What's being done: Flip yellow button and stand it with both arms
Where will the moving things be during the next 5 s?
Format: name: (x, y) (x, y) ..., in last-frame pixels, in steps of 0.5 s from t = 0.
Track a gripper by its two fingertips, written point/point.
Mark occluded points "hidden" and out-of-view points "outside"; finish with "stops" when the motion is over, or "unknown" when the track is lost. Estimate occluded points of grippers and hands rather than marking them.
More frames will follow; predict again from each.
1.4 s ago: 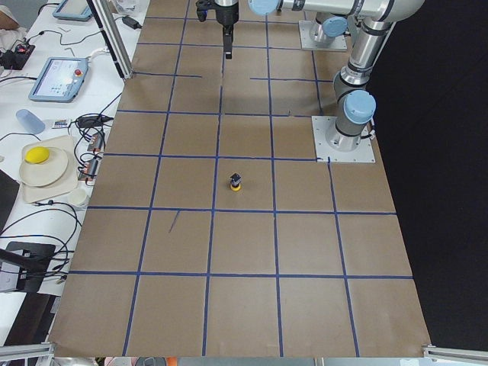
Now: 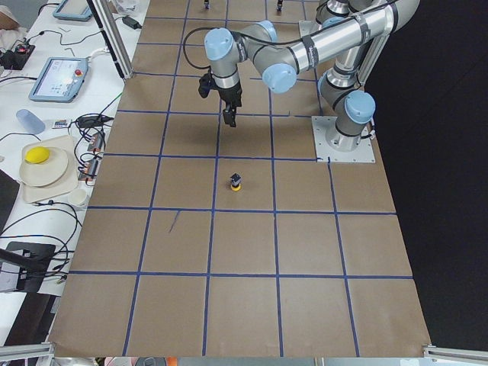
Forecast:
robot's left gripper: (234, 126)/(239, 108) (232, 167)/(242, 150) (226, 182)/(243, 169) (226, 185)/(244, 173) (230, 185)/(241, 176) (228, 180)/(235, 175) (225, 140)/(231, 132) (230, 69)/(233, 59) (233, 10)/outside outside outside

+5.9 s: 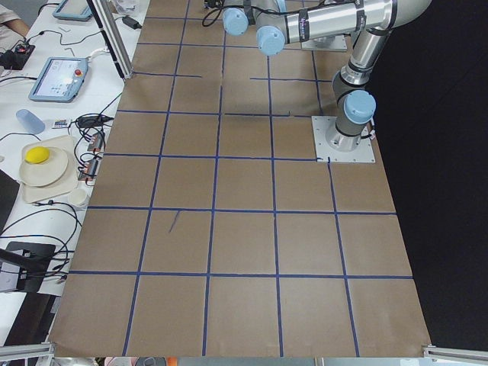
robot's left gripper: outside outside outside outside outside outside (233, 26)/(232, 2) (233, 55)/(235, 35) (231, 56)/(235, 42) (230, 56)/(231, 41) (229, 63)/(228, 46)

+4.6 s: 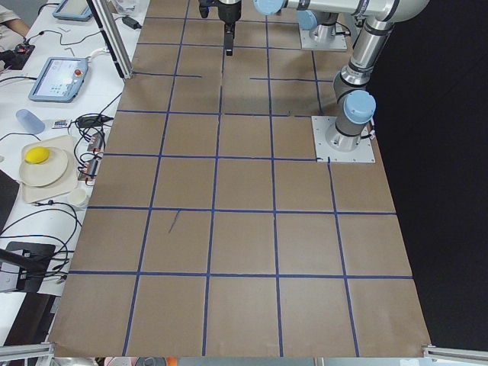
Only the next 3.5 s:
robot's right gripper: outside outside (243, 1)/outside outside outside outside outside outside

